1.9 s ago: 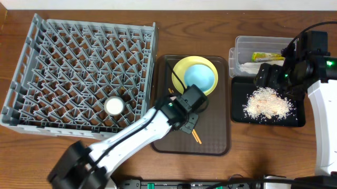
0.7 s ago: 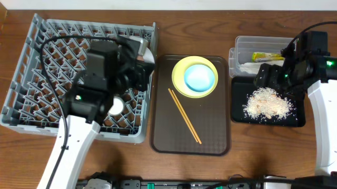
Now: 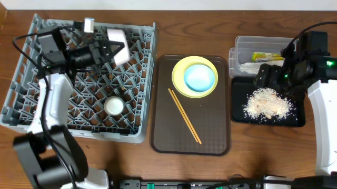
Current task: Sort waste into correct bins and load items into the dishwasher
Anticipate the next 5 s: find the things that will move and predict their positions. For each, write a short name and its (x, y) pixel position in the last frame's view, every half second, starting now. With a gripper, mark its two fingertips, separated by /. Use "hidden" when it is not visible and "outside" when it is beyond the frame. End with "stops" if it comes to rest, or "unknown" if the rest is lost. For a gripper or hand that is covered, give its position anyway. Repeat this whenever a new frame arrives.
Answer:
pink bowl: (119, 47) (111, 54) (110, 58) (110, 57) (107, 63) (103, 70) (101, 73) hidden (101, 73) stops
robot's left gripper: (122, 44)/(123, 44) (110, 51)/(110, 50) (111, 51)/(111, 51) (113, 51)/(113, 51) (97, 57)/(97, 50) (87, 67)/(86, 55) (73, 62)/(79, 49) (116, 61)/(135, 54) (160, 46)/(184, 48) (197, 73)/(216, 86) (196, 84)/(206, 92)

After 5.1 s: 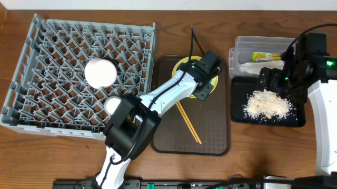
light blue bowl: hidden hidden hidden hidden (157, 44) (146, 38) (135, 39) (126, 42) (122, 53) (120, 56) (119, 56)
robot's left gripper: (195, 86)/(203, 92) (197, 89)/(200, 91) (198, 90)/(198, 90) (199, 83)/(200, 84) (181, 52)/(182, 52) (150, 33)/(150, 33) (135, 31)/(135, 31) (121, 33)/(121, 32) (105, 43)/(108, 31) (97, 42)/(101, 28) (112, 66)/(131, 55)

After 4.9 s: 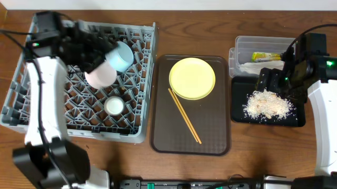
wooden chopstick: (183, 115) (183, 115) (183, 115) (183, 115) (183, 115) (181, 116) (177, 117) (173, 117) (164, 103) (148, 83) (145, 80)
robot's left gripper: (106, 60)/(121, 47) (136, 82)/(159, 78) (157, 109)/(178, 105) (168, 115)/(189, 112) (167, 120)/(187, 116) (165, 123)/(185, 119) (169, 122)/(179, 120) (174, 121)/(175, 121) (168, 109)/(169, 109) (146, 85)/(147, 85) (145, 82)/(146, 83)

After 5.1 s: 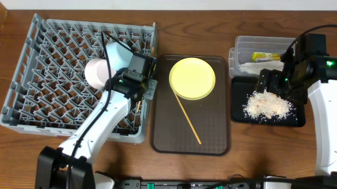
wooden chopstick: (145, 80) (140, 77) (142, 87) (143, 88) (143, 88) (143, 88) (143, 88) (143, 88) hidden hidden hidden
wooden chopstick: (186, 117) (186, 117) (186, 117) (186, 117) (186, 117) (184, 118) (176, 122) (171, 118) (158, 104) (145, 90) (139, 85)
robot's left gripper: (144, 83)/(145, 83) (139, 81)/(140, 81) (137, 80)/(142, 81) (153, 83)/(165, 84) (177, 108)/(190, 107) (176, 116)/(183, 116) (174, 118)/(176, 118) (170, 116)/(171, 116) (155, 88)/(156, 88) (136, 72)/(138, 72) (137, 79)/(140, 79)

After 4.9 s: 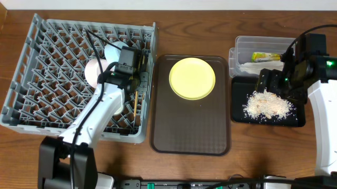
yellow plate: (192, 79) (192, 79) (192, 79) (192, 79) (192, 79) (192, 79) (189, 83) (185, 87) (182, 88) (184, 79) (160, 54)
wooden chopstick: (139, 84) (141, 89) (142, 93) stops
robot's left gripper: (138, 79)/(139, 79) (135, 77)/(143, 78) (149, 70)/(161, 73) (169, 55)/(181, 58) (196, 84)/(207, 91) (194, 94)/(205, 102) (201, 99)/(205, 103) (202, 101)/(204, 102) (201, 102)/(202, 102) (206, 87)/(207, 88) (180, 56)/(181, 56)

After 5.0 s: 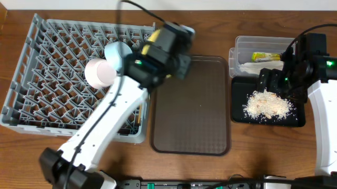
yellow plate: (161, 54) (156, 55) (152, 56) (148, 58) (143, 67) stops
robot's left gripper: (182, 57)/(183, 58) (160, 46)/(161, 46) (160, 47)/(160, 47) (155, 49)/(156, 49) (138, 54)/(145, 52) (130, 55)/(147, 51) (108, 72)/(129, 68) (100, 90)/(123, 86) (96, 94)/(120, 90) (91, 116)/(118, 112) (89, 118)/(118, 114)
robot's right gripper: (257, 86)/(285, 94) (257, 86)/(285, 94) (257, 86)/(285, 94) (257, 87)/(285, 95) (257, 87)/(285, 95) (257, 87)/(285, 95) (256, 65)/(284, 73) (251, 70)/(279, 75) (249, 85)/(277, 89) (256, 104)/(286, 108) (255, 110)/(286, 114)

